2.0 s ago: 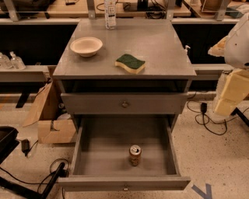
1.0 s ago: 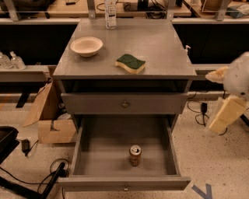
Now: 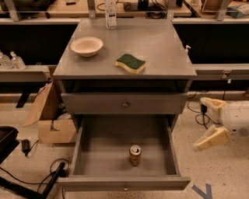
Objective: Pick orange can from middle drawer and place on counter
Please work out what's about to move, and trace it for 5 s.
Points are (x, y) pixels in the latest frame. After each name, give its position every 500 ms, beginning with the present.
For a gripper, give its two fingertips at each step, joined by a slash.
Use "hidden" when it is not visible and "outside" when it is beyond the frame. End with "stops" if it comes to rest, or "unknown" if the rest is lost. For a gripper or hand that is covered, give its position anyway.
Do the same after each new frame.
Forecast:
orange can: (135, 155) (135, 155) (135, 155) (135, 155) (135, 155) (135, 155) (135, 155) (134, 156) (131, 159) (133, 154) (142, 143)
robot gripper: (201, 100)/(194, 148) (197, 103)/(189, 150) (183, 110)/(173, 155) (162, 119)/(152, 161) (152, 124)/(143, 163) (145, 130)/(136, 166) (140, 134)/(131, 169) (135, 140)/(128, 169) (129, 149)/(125, 163) (131, 144)/(126, 158) (139, 131)/(135, 145)

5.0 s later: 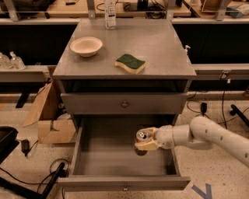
orange can: (142, 143) (157, 114) (165, 83) (169, 52) (170, 26) (170, 26) (168, 21) (161, 17) (151, 22) (149, 32) (149, 35)
robot gripper: (139, 131)/(135, 145) (155, 100)/(150, 114) (163, 67)/(158, 81) (168, 34)/(163, 47) (167, 10)/(161, 20) (166, 10)/(161, 19) (164, 5)/(159, 14) (157, 2)/(152, 10) (147, 8)/(143, 14) (145, 20)/(141, 26) (145, 23)/(141, 29)

